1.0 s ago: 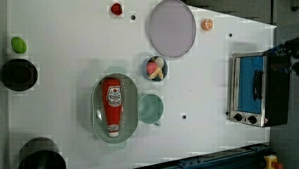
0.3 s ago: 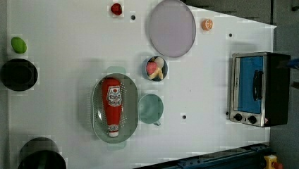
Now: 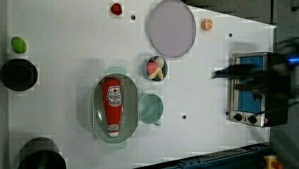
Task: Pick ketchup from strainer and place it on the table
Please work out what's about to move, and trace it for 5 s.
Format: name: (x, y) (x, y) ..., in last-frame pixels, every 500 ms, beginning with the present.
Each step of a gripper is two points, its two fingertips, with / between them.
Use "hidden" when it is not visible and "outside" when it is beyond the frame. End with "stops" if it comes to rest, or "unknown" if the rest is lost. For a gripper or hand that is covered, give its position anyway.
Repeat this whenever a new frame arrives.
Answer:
red ketchup bottle: (113, 106) (113, 106) (113, 106) (113, 106) (112, 107) (114, 104) (127, 100) (154, 89) (193, 63) (235, 58) (221, 77)
black robot gripper: (211, 78)/(234, 87) (130, 121)/(151, 121) (113, 115)/(132, 115) (106, 110)/(125, 110) (101, 107)/(120, 107) (104, 102)/(123, 103) (116, 96)/(136, 99) (141, 88)/(162, 91) (183, 57)/(201, 62) (225, 54)/(243, 58) (213, 73)/(229, 77)

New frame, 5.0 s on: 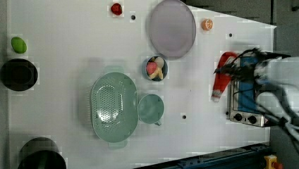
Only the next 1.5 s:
red ketchup bottle: (223, 75) (201, 88) (191, 88) (190, 90)
black robot gripper: (214, 71)/(231, 75) (196, 85)/(210, 89) (196, 81)/(211, 88) (205, 76)/(220, 84)

